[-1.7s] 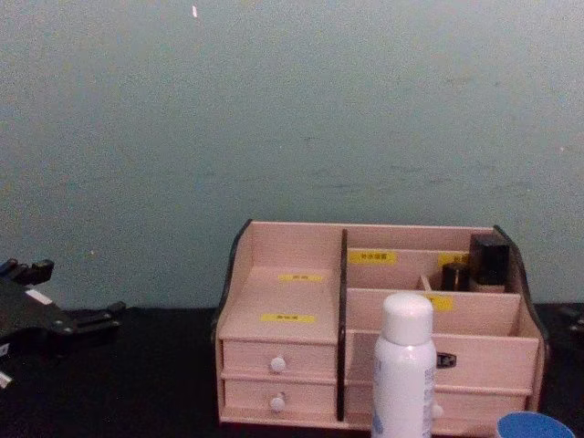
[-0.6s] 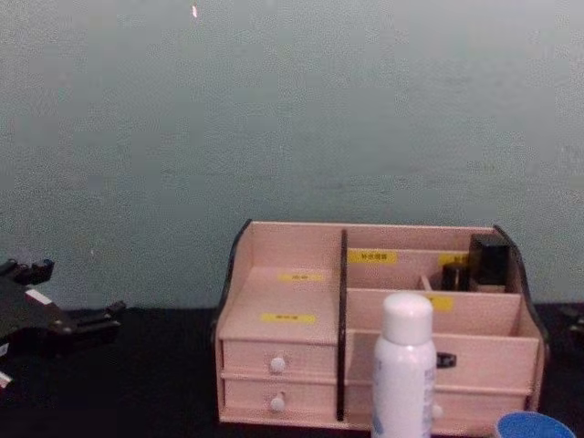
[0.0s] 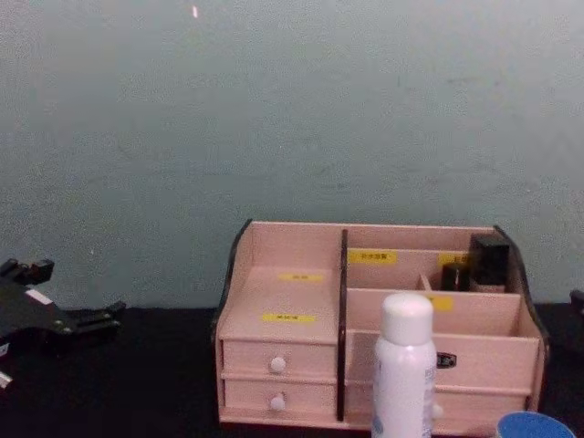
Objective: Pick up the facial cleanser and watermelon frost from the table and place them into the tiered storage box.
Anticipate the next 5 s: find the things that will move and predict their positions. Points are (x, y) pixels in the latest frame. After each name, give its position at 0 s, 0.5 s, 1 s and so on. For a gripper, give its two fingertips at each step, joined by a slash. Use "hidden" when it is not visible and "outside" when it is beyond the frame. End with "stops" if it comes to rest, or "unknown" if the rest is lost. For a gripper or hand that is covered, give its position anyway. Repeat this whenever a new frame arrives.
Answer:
white spray bottle: (403, 381) (403, 381) (403, 381) (403, 381) (403, 381) (403, 381) (403, 381) (403, 381) (405, 380) (407, 370) (405, 328)
robot's right gripper: (580, 300)/outside outside (544, 345)/outside (478, 393)/(524, 333) (420, 400)/(468, 345) (382, 393)/(432, 344) (372, 396)/(423, 350) (372, 394)/(423, 349) (375, 391)/(419, 351) (382, 384)/(412, 357) (380, 386)/(409, 357)

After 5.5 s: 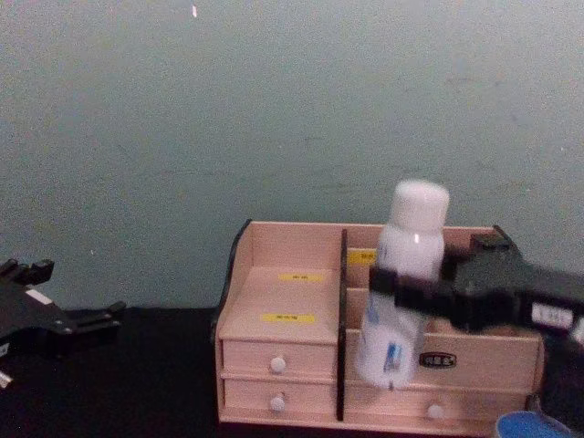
white spray bottle: (403, 286) (412, 188) (412, 193) (405, 220) (402, 242) (401, 249) (399, 254) (397, 258) stops
robot's right gripper: (378, 276)/(407, 256) (387, 178)/(423, 167) (389, 187)/(425, 177) (382, 212)/(416, 201) (379, 242)/(412, 229) (380, 246)/(413, 233) (373, 250)/(420, 231) (369, 251)/(425, 229) (388, 226)/(445, 205) (451, 245)/(505, 215) (516, 334)/(565, 293)

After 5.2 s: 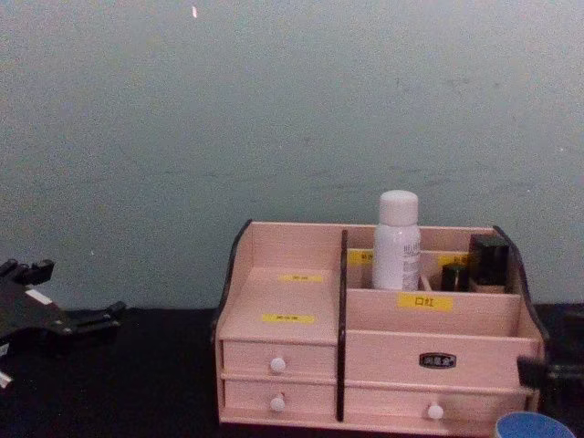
robot's right gripper: (525, 370)/(571, 326) outside/(570, 388) outside/(562, 411) outside/(557, 420) outside/(556, 421) outside/(555, 428) outside/(553, 425) outside/(552, 427) outside/(552, 427) outside/(544, 432) outside/(544, 432)

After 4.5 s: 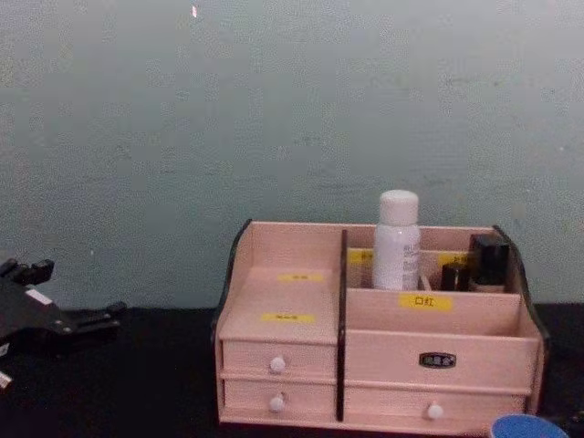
clear jar with blue lid: (527, 435) (527, 435) (493, 413) (454, 387) (398, 342) (342, 297) (306, 271) (301, 272) (300, 274) (300, 278) (299, 280)
robot's right gripper: outside/(544, 432) outside/(544, 432) outside/(529, 418) (443, 371)/(471, 339) (365, 290)/(400, 267) (310, 254)/(348, 237) (279, 261)/(319, 244) (279, 261)/(319, 247) (282, 262)/(321, 249) (277, 264)/(326, 248) (277, 252)/(333, 232)

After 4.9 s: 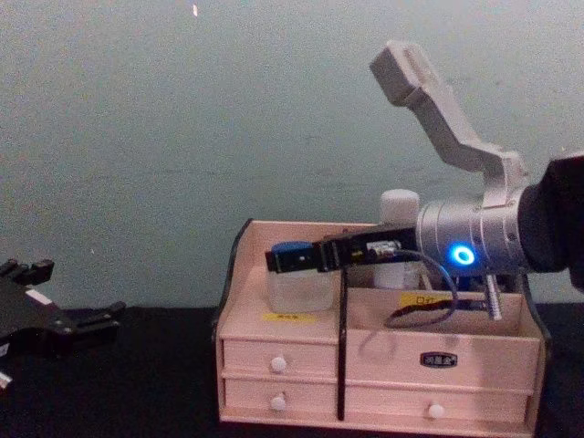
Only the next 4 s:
robot's right gripper: (274, 261)/(330, 242) (308, 239)/(362, 218) (439, 313)/(481, 282) outside outside stops

